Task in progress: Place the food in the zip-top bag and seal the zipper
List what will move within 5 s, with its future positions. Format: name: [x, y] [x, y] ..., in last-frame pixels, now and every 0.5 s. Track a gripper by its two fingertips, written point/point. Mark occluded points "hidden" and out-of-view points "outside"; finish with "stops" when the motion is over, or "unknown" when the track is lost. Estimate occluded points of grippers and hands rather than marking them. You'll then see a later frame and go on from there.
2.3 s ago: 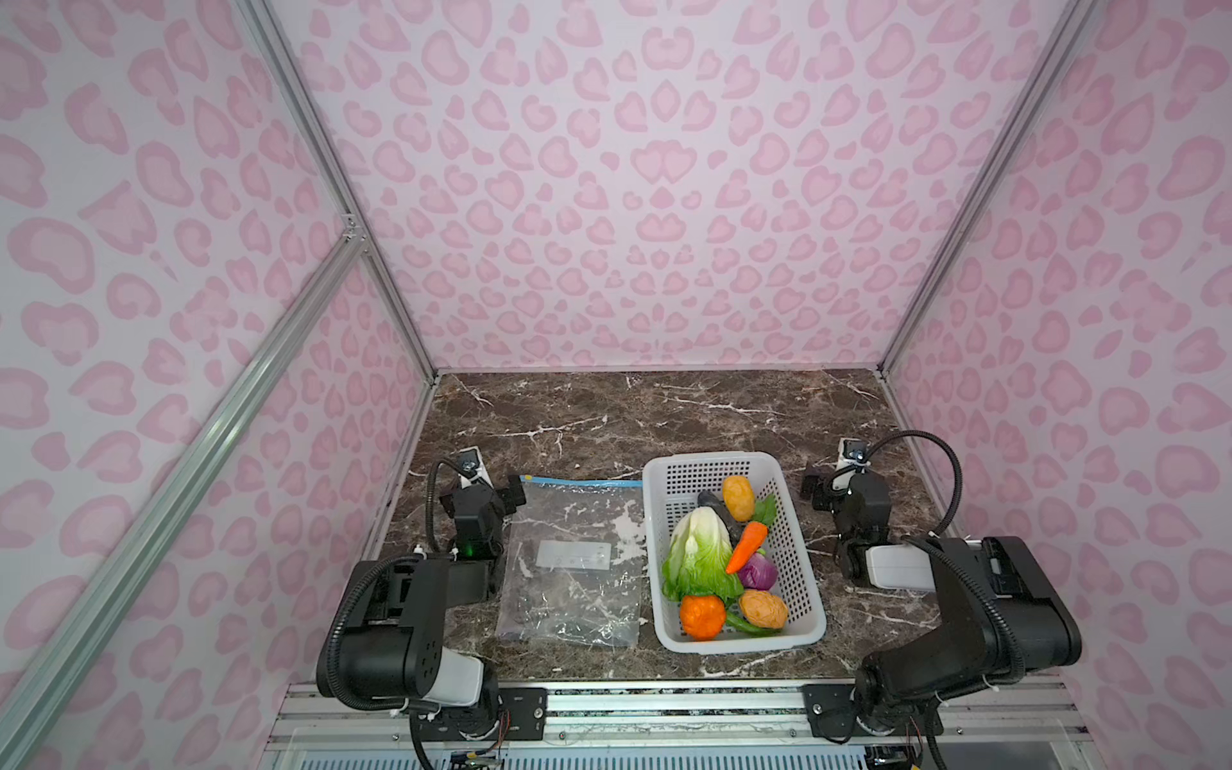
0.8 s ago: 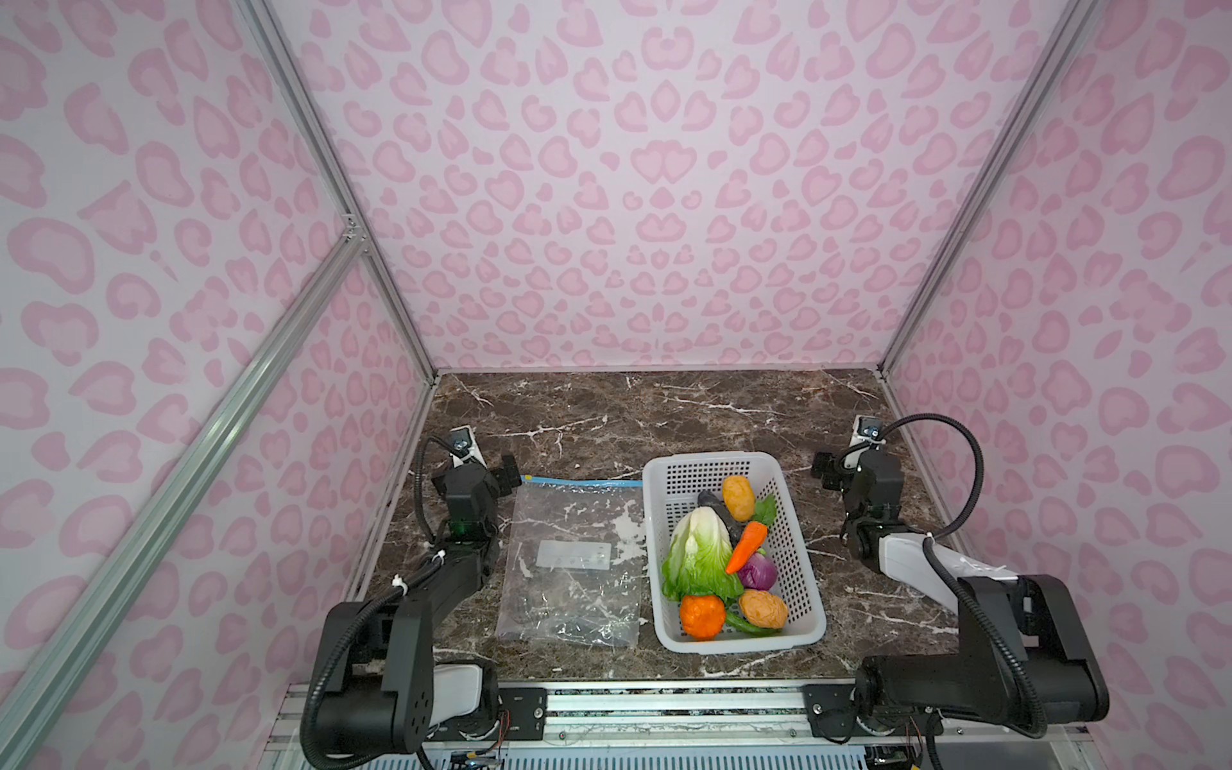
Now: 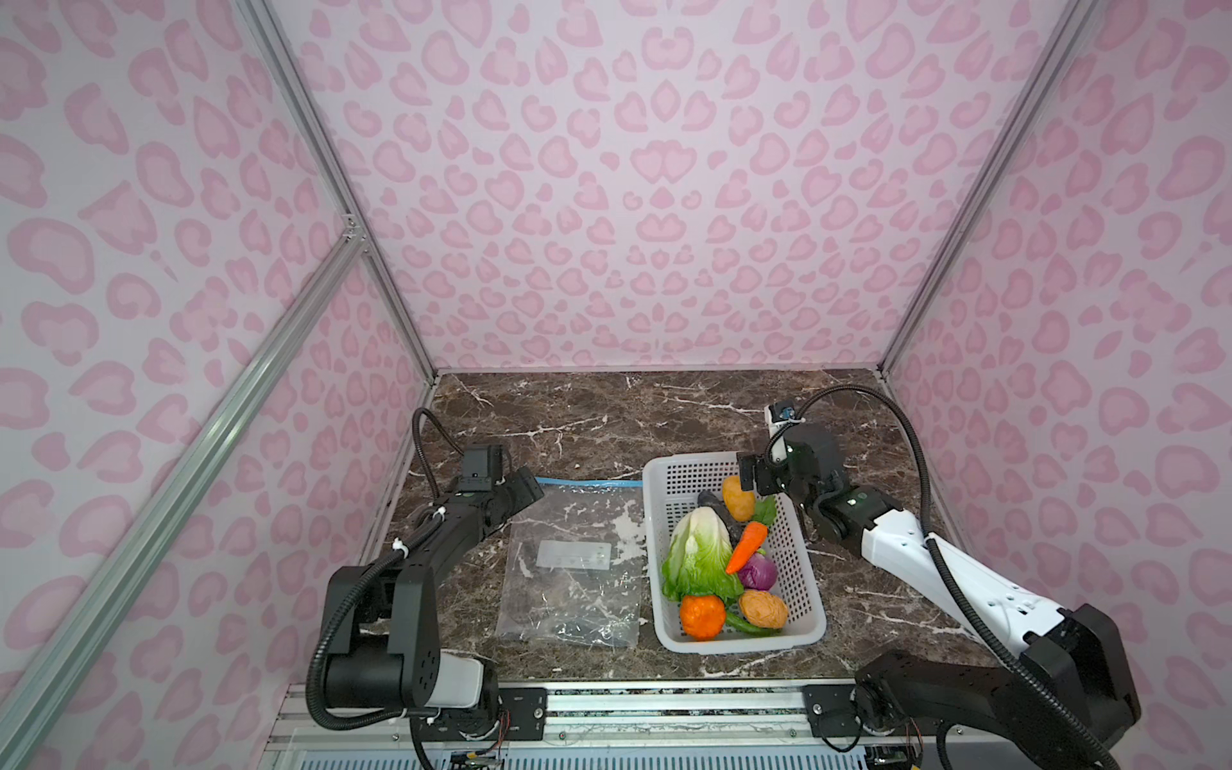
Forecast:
clear zip-top bag: [574, 560] [575, 552] [579, 514] [584, 475] [603, 463] [639, 495] [628, 510] [625, 514] [625, 526] [624, 540] [631, 527]
robot's left gripper: [499, 506]/[535, 484] [511, 515]/[537, 498] [522, 500]/[523, 500] [520, 413]/[520, 412] [623, 395]/[623, 395] [689, 493]/[689, 493] [685, 519]/[686, 519] [687, 520]/[688, 520] [693, 525]/[693, 526] [696, 531]/[696, 531] [689, 517]/[693, 519]
robot's right gripper: [739, 455]/[788, 446] [739, 454]/[787, 444] [730, 452]/[777, 439] [709, 447]/[751, 437] [729, 440]/[769, 440] [761, 439]/[785, 453] [726, 475]/[736, 486] [697, 481]/[705, 492] [691, 467]/[701, 483] [686, 463]/[701, 473] [692, 476]/[693, 476]

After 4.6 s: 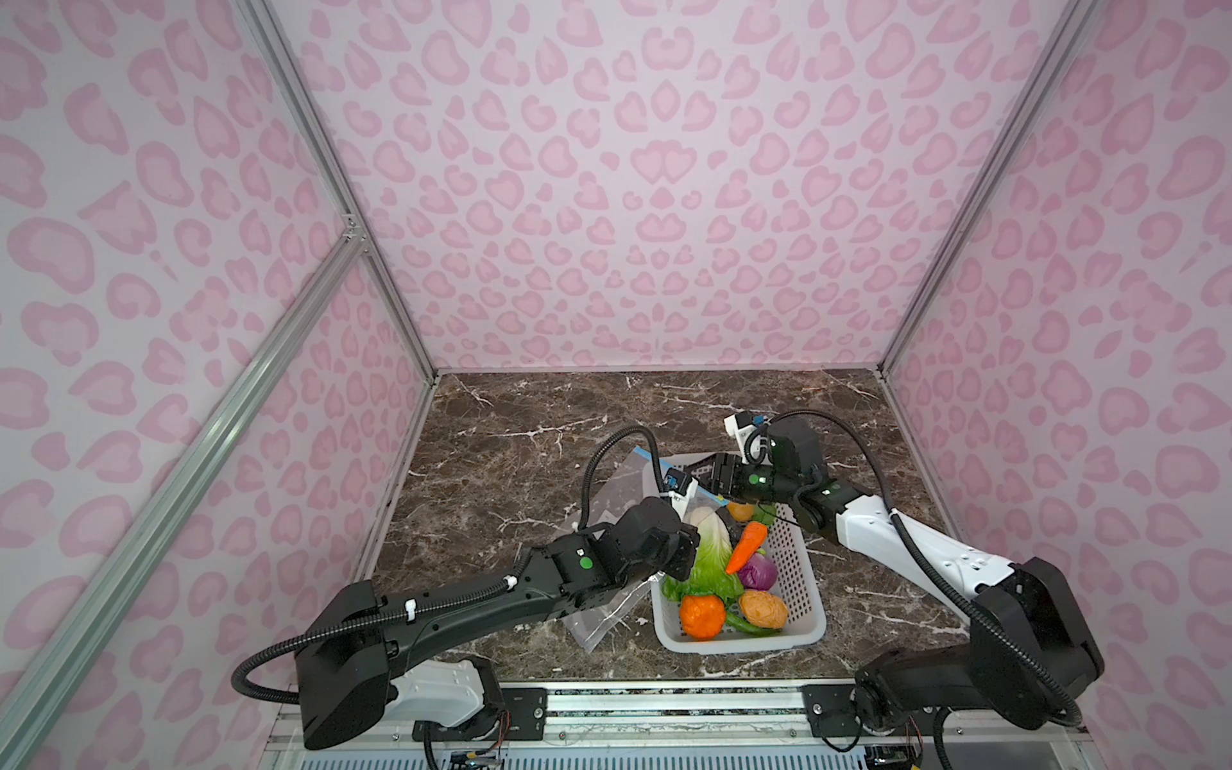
clear zip-top bag: [624, 543] [633, 524] [637, 508] [624, 533] [626, 533] [627, 534] [628, 535] [627, 535] [626, 535] [626, 535] [624, 509]
robot's left gripper: [696, 531]/[697, 531] [676, 505]/[698, 513] [611, 465]/[652, 466] [662, 473]/[700, 468] [668, 491]/[700, 485] [682, 488]/[687, 487] [678, 495]/[679, 495] [666, 490]/[667, 490] [648, 505]/[648, 505] [651, 502]/[652, 502] [635, 481]/[649, 479]
robot's right gripper: [684, 472]/[699, 478] [690, 471]/[691, 471] [698, 460]/[698, 460] [698, 494]/[698, 493] [698, 493]/[699, 492] [691, 499]/[692, 498] [707, 467]/[726, 463] [698, 493]/[709, 493] [688, 498]/[700, 497] [678, 502]/[690, 500] [679, 476]/[680, 476]

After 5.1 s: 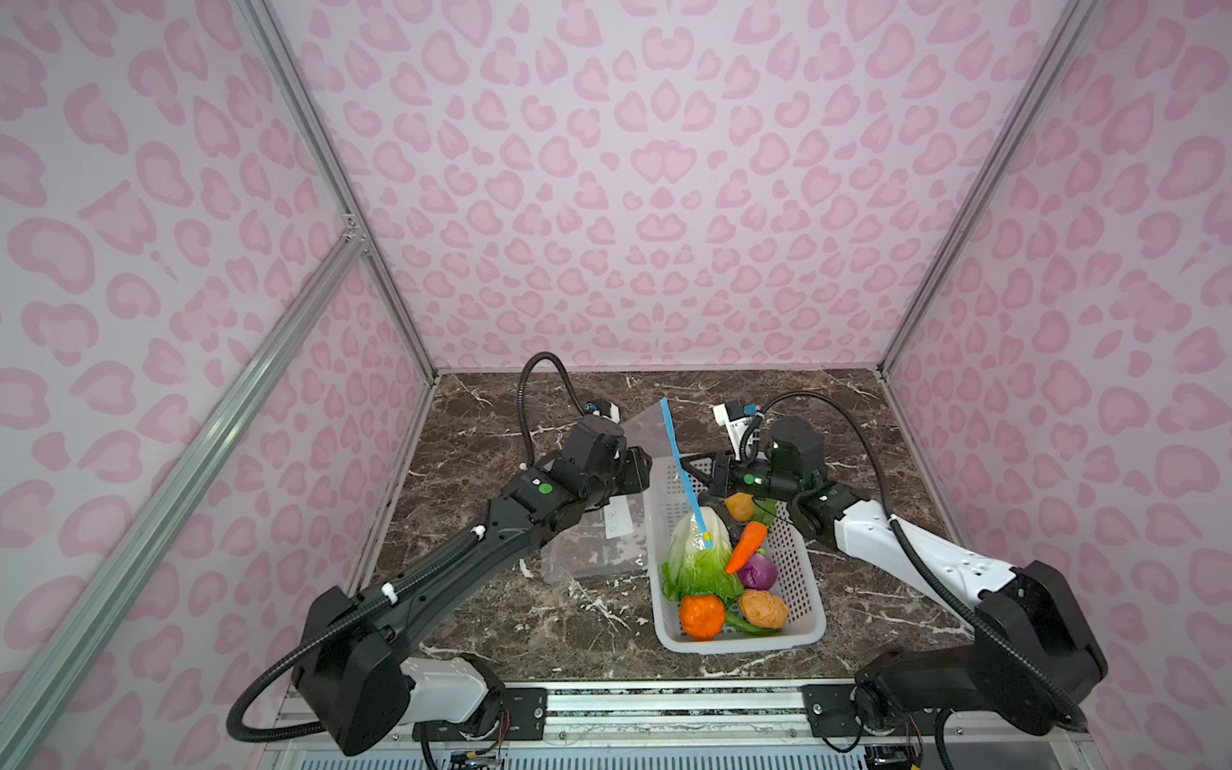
clear zip-top bag: [624, 502] [613, 492] [608, 493] [611, 491] [609, 491] [597, 491] [600, 491] [589, 492] [577, 490] [585, 483] [588, 473]
robot's left gripper: [626, 464]/[651, 460] [613, 465]/[650, 460] [637, 465]/[662, 462] [634, 473]/[657, 470] [633, 468]/[633, 468] [635, 471]/[636, 471] [633, 469]/[634, 469] [622, 465]/[623, 465] [605, 465]/[606, 465] stops
robot's right gripper: [680, 462]/[680, 462] [672, 467]/[673, 467] [661, 468]/[661, 468] [662, 465]/[663, 464] [666, 453]/[667, 453] [643, 442]/[645, 441] [634, 449]/[635, 449] [601, 467]/[628, 467] [597, 460]/[620, 459] [648, 437]/[674, 434] [711, 467]/[746, 464]

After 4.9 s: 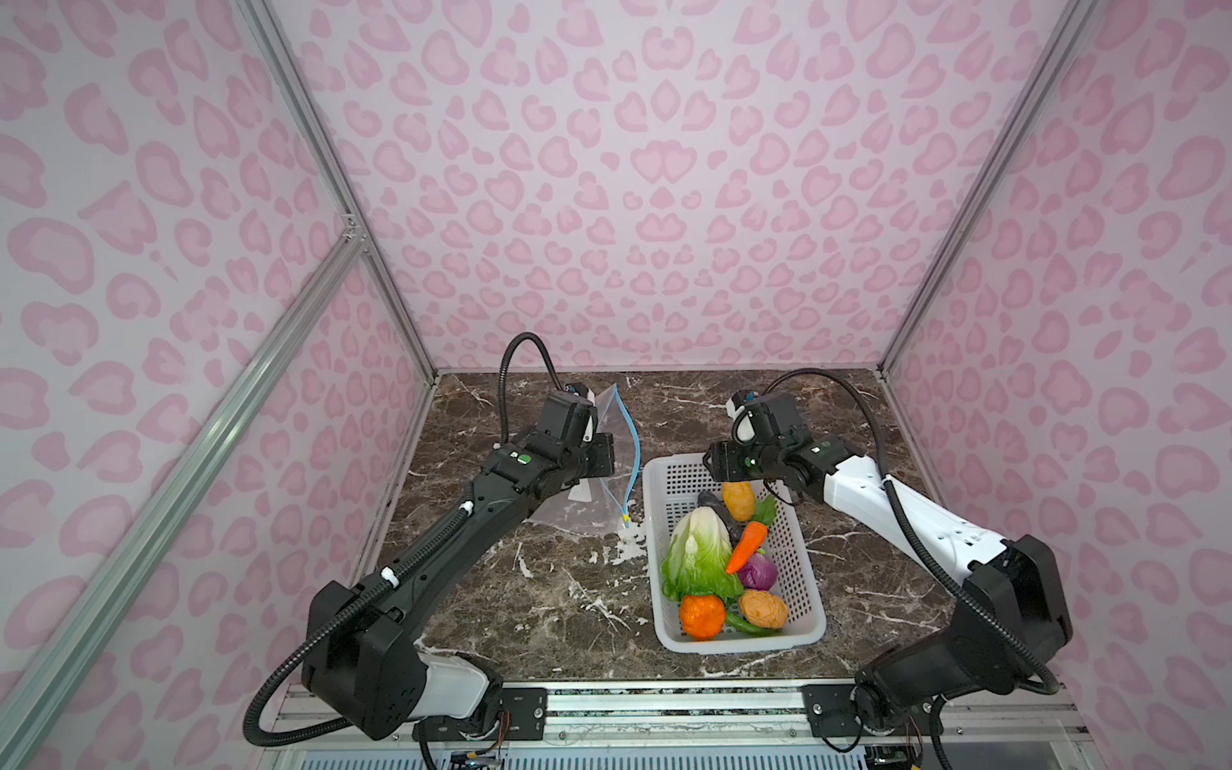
yellow potato: [737, 497] [739, 499] [747, 497] [743, 464] [654, 443] [638, 445] [626, 454] [628, 470] [620, 472] [564, 508] [558, 506]
robot's right gripper: [704, 461]/[738, 458] [720, 487]/[754, 484] [730, 490]/[757, 490] [732, 458]/[751, 458] [645, 438]/[659, 435] [616, 434]/[628, 431] [618, 448]/[632, 443] [619, 469]/[637, 464] [612, 472]/[642, 463] [646, 442]/[677, 436] [731, 486]/[765, 492]

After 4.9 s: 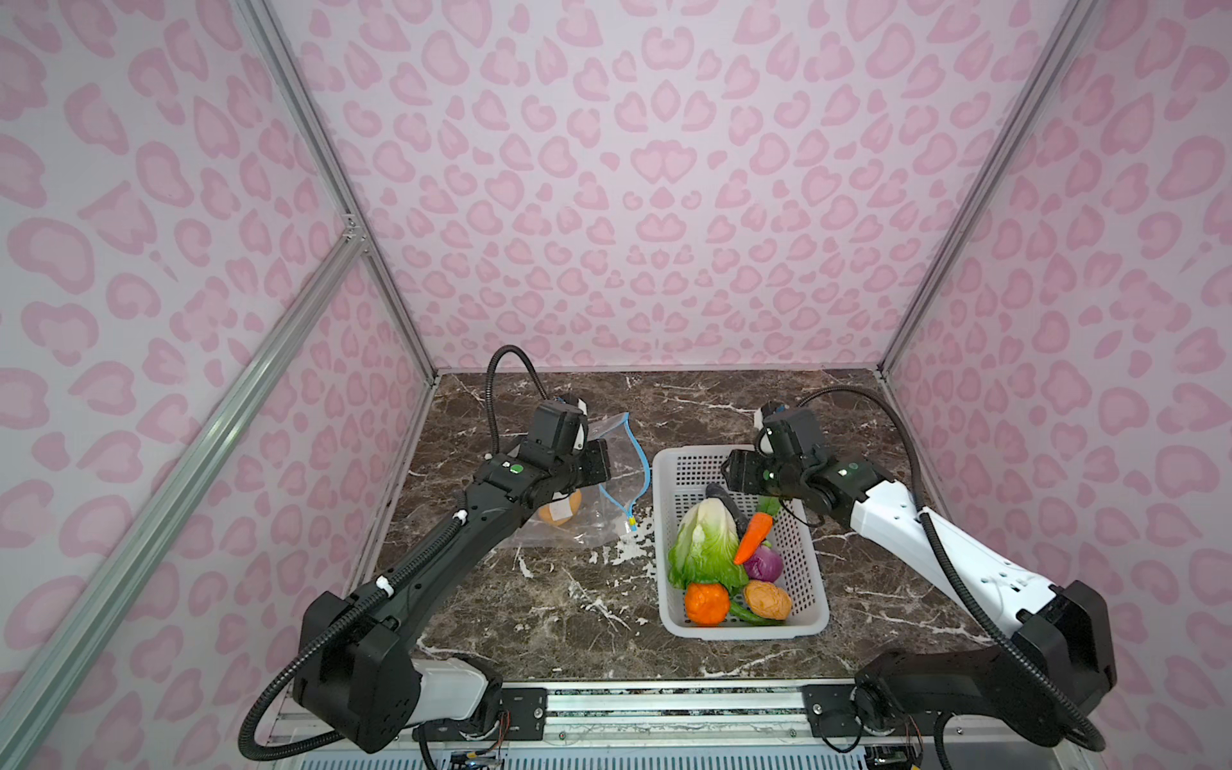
orange carrot: [758, 527] [758, 527] [758, 524] [758, 520] [756, 502] [732, 467] [651, 454] [638, 480] [631, 472] [627, 468] [608, 483]
robot's right gripper: [723, 469]/[757, 473] [744, 505]/[774, 517] [745, 514]/[771, 530] [748, 521]/[764, 530] [753, 508]/[763, 513] [727, 463]/[737, 465] [641, 464]/[650, 462] [629, 486]/[638, 484] [620, 476]/[629, 477] [620, 455]/[629, 458] [610, 462]/[631, 469]

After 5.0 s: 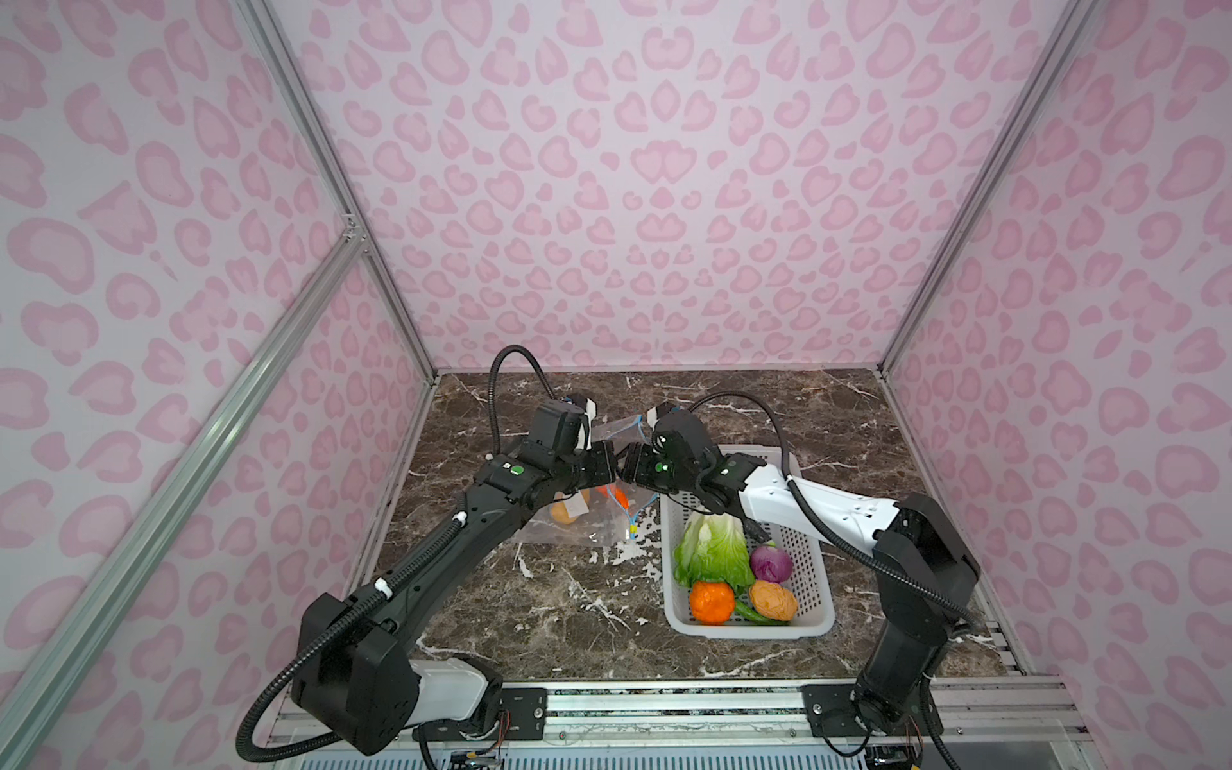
purple onion: [770, 562] [770, 562] [770, 563] [770, 565] [767, 567] [764, 566] [762, 535] [730, 464] [666, 471] [624, 475] [606, 480]
robot's right gripper: [610, 462]/[631, 469] [661, 457]/[686, 459] [745, 524]/[775, 523] [756, 556]/[791, 556] [745, 560]/[786, 561] [744, 567]/[783, 568] [750, 539]/[788, 543] [715, 463]/[747, 466] [630, 460]/[657, 455] [606, 472]/[633, 468] [599, 476]/[633, 470]

